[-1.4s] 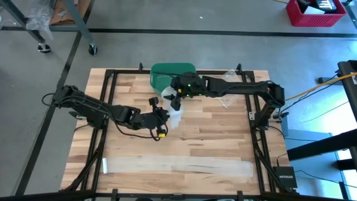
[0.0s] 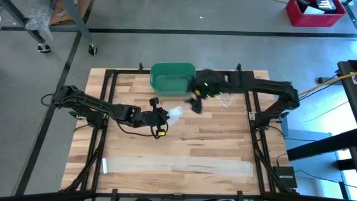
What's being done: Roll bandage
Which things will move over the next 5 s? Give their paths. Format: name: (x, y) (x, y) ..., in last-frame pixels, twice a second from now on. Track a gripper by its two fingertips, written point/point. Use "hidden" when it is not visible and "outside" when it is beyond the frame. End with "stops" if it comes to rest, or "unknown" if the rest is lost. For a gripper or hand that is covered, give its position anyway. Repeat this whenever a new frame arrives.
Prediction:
white gauze bandage: (175, 114) (177, 115) (180, 117) (183, 118) (184, 123) (183, 106) (180, 113) (173, 118) (174, 120) (172, 122) (173, 119)
robot's left gripper: (171, 113)/(172, 115) (177, 116)/(177, 118) (179, 116)/(179, 118) (179, 116)/(179, 118) (179, 116)/(179, 118) (178, 124)/(178, 126) (170, 146)/(169, 148) (165, 143)/(163, 146) (169, 124)/(169, 126) (171, 116)/(170, 119) (172, 116)/(171, 119)
robot's right gripper: (185, 103)/(187, 94) (198, 123)/(197, 113) (194, 124)/(193, 114) (190, 126)/(189, 119) (187, 124)/(187, 124) (187, 83)/(187, 82) (181, 88)/(182, 82) (185, 93)/(186, 82) (200, 99)/(200, 88) (187, 111)/(185, 100) (178, 118)/(177, 107)

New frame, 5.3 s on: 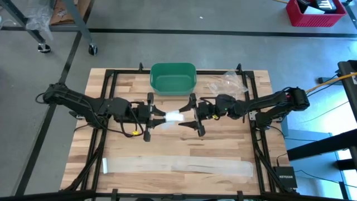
robot's left gripper: (172, 117)/(172, 120) (172, 118)/(172, 121) (163, 126)/(162, 128) (169, 117)/(169, 120) (169, 117)/(169, 120) (169, 117)/(169, 120) (170, 117)/(170, 120) (169, 119)/(169, 122) (169, 114)/(169, 116) stops
robot's right gripper: (178, 123)/(175, 112) (172, 120)/(171, 117) (176, 116)/(176, 115) (175, 118)/(175, 114) (179, 128)/(178, 119) (177, 127)/(177, 119) (170, 127)/(169, 118) (171, 124)/(171, 124) (177, 134)/(177, 134) (175, 128)/(175, 123) (175, 123)/(174, 114)

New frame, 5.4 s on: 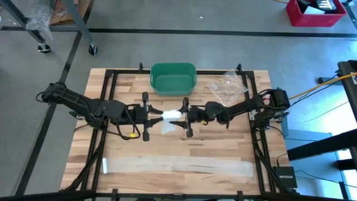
white gauze bandage: (170, 120) (172, 117) (174, 121) (177, 126) (178, 121) (179, 114) (180, 106) (179, 106) (179, 113) (177, 120) (176, 117)
robot's left gripper: (169, 114)/(169, 117) (169, 116)/(169, 119) (167, 108)/(168, 111) (170, 107)/(171, 110) (176, 113)/(176, 115) (176, 117)/(176, 119) stops
robot's right gripper: (169, 122)/(168, 115) (173, 119)/(173, 118) (179, 135)/(179, 135) (178, 143)/(178, 143) (174, 119)/(174, 119) (174, 88)/(175, 83) (176, 94)/(179, 87) (176, 96)/(178, 89) (176, 92)/(180, 87) (184, 99)/(187, 95) (200, 97)/(202, 90)

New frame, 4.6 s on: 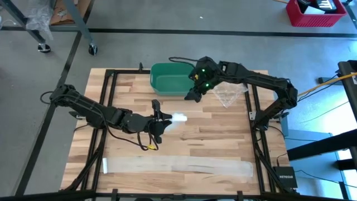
white gauze bandage: (176, 120) (175, 117) (177, 110) (178, 111) (179, 117) (179, 120) (177, 122) (176, 124) (173, 126) (173, 122) (173, 119)
robot's left gripper: (176, 117)/(176, 119) (173, 114)/(174, 117) (175, 106)/(176, 109) (175, 109)/(176, 112) (176, 111)/(176, 114) (175, 123)/(175, 126) (175, 120)/(175, 123) (174, 123)/(174, 126) (172, 123)/(172, 126) (172, 115)/(172, 118) (172, 116)/(172, 119)
robot's right gripper: (185, 99)/(188, 95) (199, 101)/(200, 93) (192, 114)/(191, 106) (181, 117)/(180, 108) (172, 119)/(171, 114) (172, 119)/(172, 118) (173, 128)/(171, 123) (175, 127)/(174, 122) (184, 121)/(183, 116) (181, 123)/(179, 115) (174, 123)/(173, 114)

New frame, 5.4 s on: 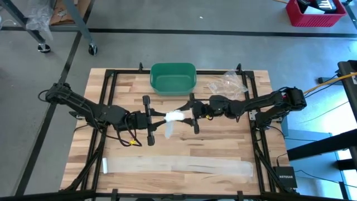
white gauze bandage: (173, 120) (173, 119) (173, 121) (173, 118) (173, 116) (172, 115) (173, 115) (175, 117) (179, 125) (179, 117) (181, 107)
robot's left gripper: (172, 116)/(172, 119) (172, 116)/(172, 119) (171, 118)/(172, 120) (165, 115)/(165, 118) (169, 111)/(170, 113) (169, 111)/(170, 114) (169, 113)/(169, 116) (168, 102)/(169, 105) (175, 108)/(175, 110) (179, 116)/(179, 118) (179, 117)/(179, 119)
robot's right gripper: (175, 120)/(174, 112) (172, 125)/(170, 116) (173, 119)/(173, 118) (179, 120)/(179, 120) (178, 121)/(177, 120) (173, 122)/(172, 116) (172, 121)/(172, 120) (179, 138)/(179, 138) (179, 140)/(179, 139) (174, 111)/(174, 109) (177, 95)/(179, 86)

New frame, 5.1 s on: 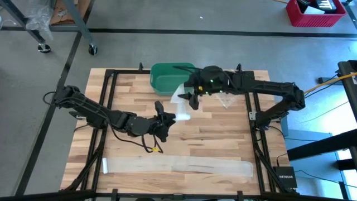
white gauze bandage: (181, 105) (181, 107) (181, 118) (181, 118) (181, 118) (181, 118) (181, 117) (181, 117) (180, 125) (179, 126) (180, 121)
robot's left gripper: (179, 117)/(179, 119) (179, 117)/(179, 119) (179, 117)/(179, 119) (178, 116)/(179, 118) (177, 116)/(177, 119) (178, 117)/(178, 120) (178, 117)/(178, 120) (178, 117)/(178, 120) (178, 128)/(178, 131) (177, 126)/(177, 128) (178, 120)/(178, 123)
robot's right gripper: (178, 95)/(180, 86) (180, 96)/(183, 89) (183, 93)/(186, 86) (194, 95)/(195, 86) (189, 112)/(188, 101) (181, 121)/(179, 112) (184, 122)/(182, 115) (182, 119)/(181, 114) (182, 110)/(182, 110) (184, 108)/(184, 106) (194, 108)/(194, 99)

